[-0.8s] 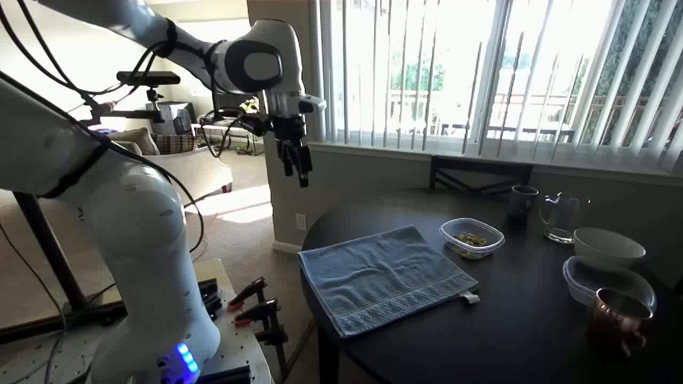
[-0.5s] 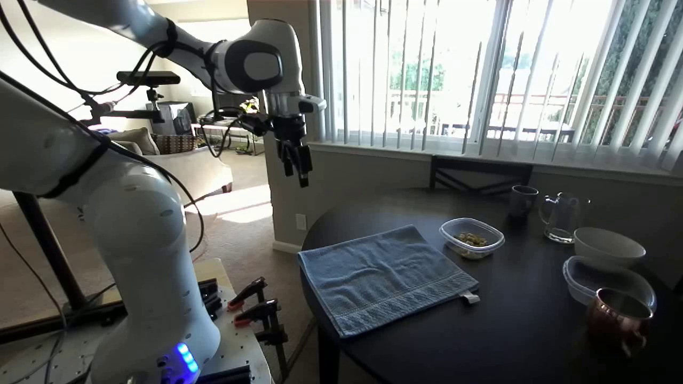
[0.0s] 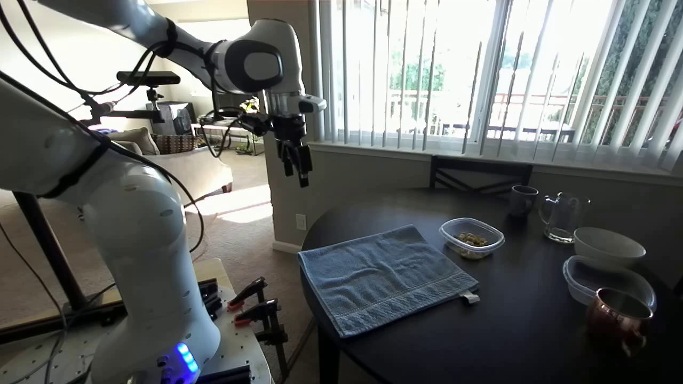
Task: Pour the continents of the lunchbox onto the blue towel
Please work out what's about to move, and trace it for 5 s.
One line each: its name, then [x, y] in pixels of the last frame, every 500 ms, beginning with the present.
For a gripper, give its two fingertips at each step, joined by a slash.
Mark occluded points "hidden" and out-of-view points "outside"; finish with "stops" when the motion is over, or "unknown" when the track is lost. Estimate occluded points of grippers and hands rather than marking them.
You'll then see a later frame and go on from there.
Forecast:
gripper: [304, 187]/[291, 177] [340, 171]/[328, 159] [382, 186]/[378, 170] [414, 193]/[419, 176] [426, 207]/[440, 191] [425, 232]/[447, 219] [415, 234]/[437, 224] [413, 234]/[435, 224] [423, 233]/[445, 223] [428, 241]/[451, 233] [437, 243]/[457, 238]

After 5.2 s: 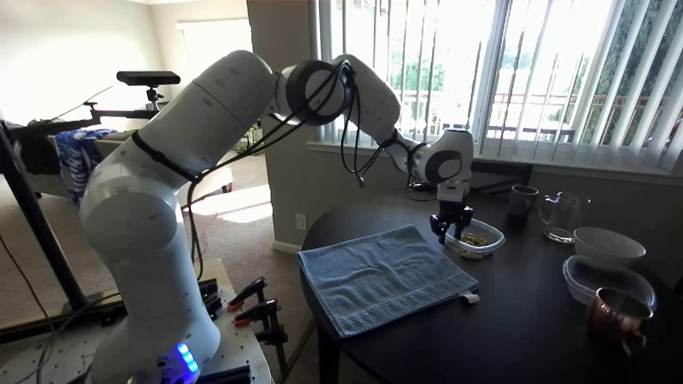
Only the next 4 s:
small clear plastic lunchbox: [472, 238] [474, 238] [474, 236] [482, 229] [477, 230] [444, 237] [411, 244] [394, 243] [378, 242]
yellowish snack pieces: [471, 242] [473, 243] [473, 240] [479, 236] [478, 238] [443, 250] [409, 262] [405, 267] [402, 272]
gripper: [442, 244]/[458, 240] [450, 242]/[454, 241] [449, 235]/[451, 234] [461, 219]/[463, 219] [453, 217]/[456, 217] [424, 219]/[426, 220] [395, 220]/[397, 222] [383, 220]/[384, 222] [371, 214]/[373, 216]

